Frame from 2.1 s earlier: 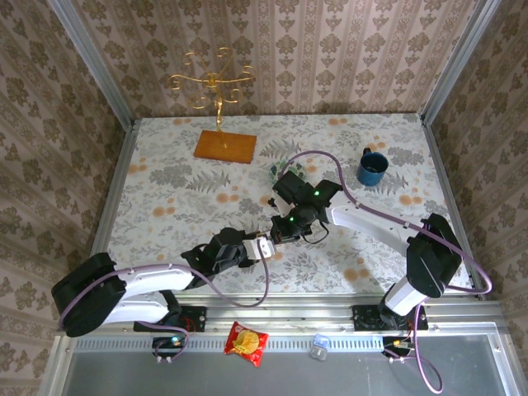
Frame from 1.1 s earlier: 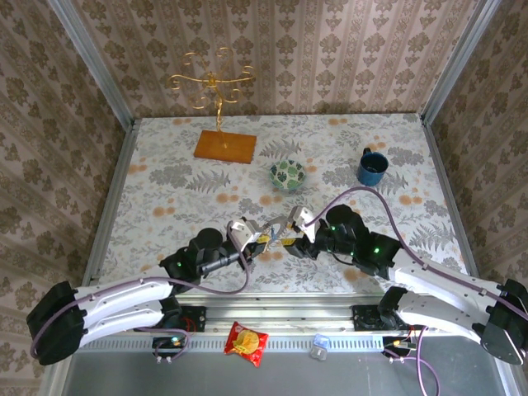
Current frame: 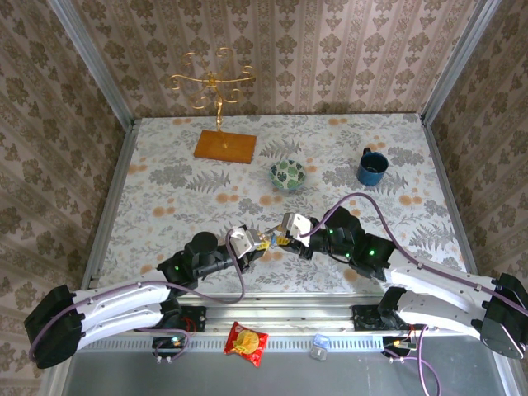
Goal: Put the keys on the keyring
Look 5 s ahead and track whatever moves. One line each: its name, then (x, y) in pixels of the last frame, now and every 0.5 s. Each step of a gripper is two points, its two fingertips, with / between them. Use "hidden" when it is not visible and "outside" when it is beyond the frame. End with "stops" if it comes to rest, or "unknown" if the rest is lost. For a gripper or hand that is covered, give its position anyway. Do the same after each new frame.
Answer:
blue-headed key: (273, 239) (274, 241) (275, 241) (275, 241) hidden hidden hidden hidden hidden (293, 234) hidden
robot's left gripper: (268, 239)/(269, 242) (269, 240)/(270, 243) (269, 241)/(270, 244) (269, 242)/(270, 245) (268, 239)/(270, 242) (268, 239)/(269, 241) (266, 237)/(268, 240) (263, 233)/(265, 235) (256, 229)/(261, 235) (249, 228)/(260, 244) (252, 212)/(259, 227)
robot's right gripper: (276, 238)/(278, 230) (276, 235)/(276, 234) (280, 235)/(280, 235) (278, 242)/(280, 234) (273, 243)/(276, 233) (270, 240)/(272, 232) (269, 234)/(270, 234) (273, 230)/(273, 230) (273, 225)/(273, 225) (279, 225)/(279, 224) (285, 229)/(285, 228)

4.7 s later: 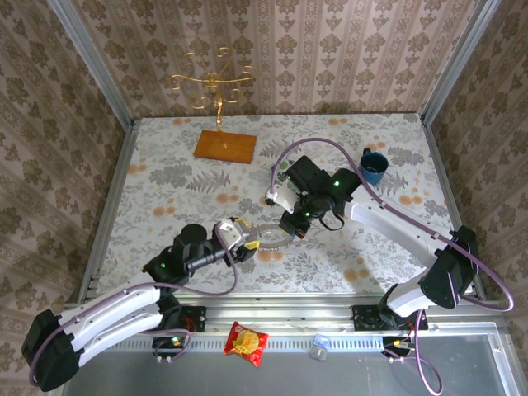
large flat metal keyring: (271, 237) (277, 238) (285, 242) (279, 239) (273, 237) (280, 239) (280, 237) (280, 234) (276, 238) stops
robot's left gripper: (248, 225)/(258, 240) (260, 214)/(265, 230) (272, 218)/(274, 229) (274, 224)/(275, 228) (276, 223)/(276, 224) (279, 224)/(279, 225) (280, 227)/(280, 227) (277, 225)/(277, 225) stops
robot's right gripper: (283, 227)/(283, 226) (284, 231)/(284, 230) (282, 233)/(282, 233) (279, 232)/(279, 231) (284, 228)/(284, 228) (284, 230)/(284, 230) (281, 236)/(284, 232) (288, 233)/(295, 221) (279, 230)/(283, 220) (276, 227)/(277, 224) (278, 226)/(278, 226)

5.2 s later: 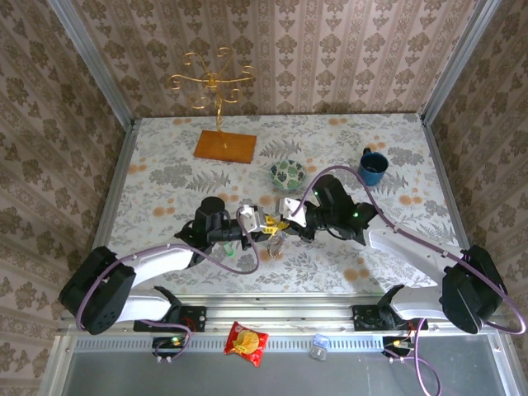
large flat metal keyring: (277, 236) (276, 235) (276, 236) (275, 236) (273, 236) (273, 235) (281, 232) (256, 223) (242, 217) (255, 221) (269, 229)
robot's left gripper: (276, 223)/(277, 228) (277, 226)/(277, 226) (276, 225)/(276, 226) (279, 224)/(279, 225) (278, 223)/(278, 224) (278, 222)/(278, 223) (250, 195)/(265, 214) (188, 184)/(213, 189) (181, 189)/(205, 191) (184, 191)/(208, 193) (187, 189)/(211, 191)
robot's right gripper: (279, 226)/(279, 226) (280, 227)/(282, 217) (282, 236)/(286, 226) (275, 239)/(280, 228) (281, 225)/(282, 224) (286, 224)/(286, 224) (286, 219)/(287, 218) (259, 209)/(259, 209) (245, 201)/(245, 201) (293, 231)/(293, 229) (302, 229)/(306, 218)

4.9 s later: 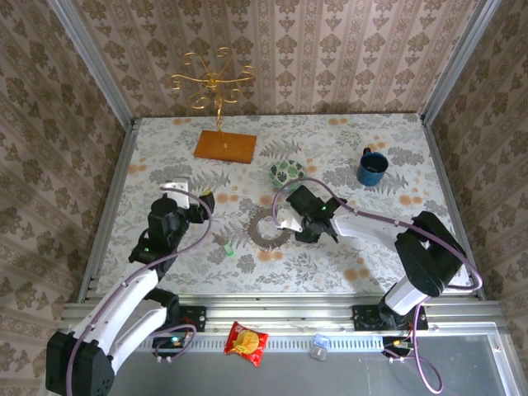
large flat metal keyring: (269, 229) (269, 229) (269, 229) (269, 229) (269, 229) (269, 229) (269, 229) (268, 227) (269, 226) (273, 231) (274, 240)
robot's left gripper: (183, 190)/(208, 191) (198, 196)/(219, 198) (196, 199)/(218, 200) (195, 201)/(217, 201) (195, 200)/(217, 200) (195, 199)/(217, 199) (196, 199)/(218, 200) (196, 199)/(218, 200) (206, 190)/(224, 195) (246, 201)/(252, 212) (267, 222)/(269, 230)
robot's right gripper: (302, 234)/(305, 223) (291, 227)/(299, 224) (273, 246)/(284, 243) (275, 246)/(283, 242) (286, 239)/(294, 236) (280, 237)/(287, 234) (283, 240)/(288, 237) (287, 241)/(287, 241) (281, 223)/(281, 222) (279, 216)/(279, 216) (276, 225)/(276, 225)

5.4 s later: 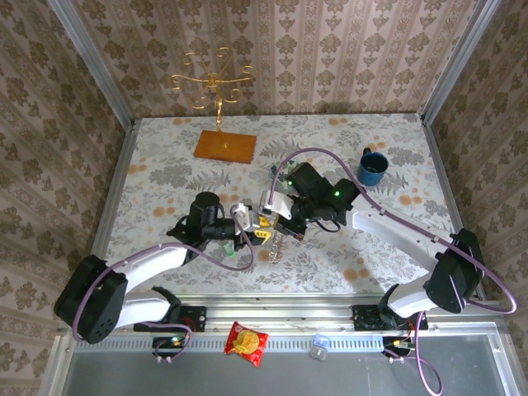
robot's right gripper: (275, 227)/(275, 227) (273, 231)/(273, 231) (272, 233)/(272, 232) (282, 232)/(285, 221) (275, 236)/(276, 229) (275, 236)/(275, 235) (275, 235)/(275, 235) (281, 236)/(282, 229) (276, 237)/(276, 231) (276, 233)/(276, 233) (274, 237)/(274, 237)

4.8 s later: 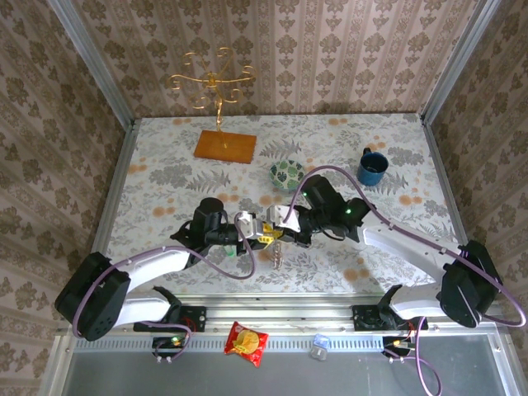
robot's left gripper: (273, 232)/(274, 238) (274, 237)/(274, 237) (275, 239)/(275, 239) (276, 238)/(276, 239) (275, 235)/(275, 240) (272, 235)/(273, 239) (273, 237)/(273, 238) (272, 230)/(273, 240) (227, 208)/(243, 220) (206, 243)/(221, 239) (217, 245)/(226, 241)
robot's right gripper: (274, 235)/(274, 234) (275, 238)/(274, 231) (283, 242)/(283, 232) (278, 243)/(278, 236) stops

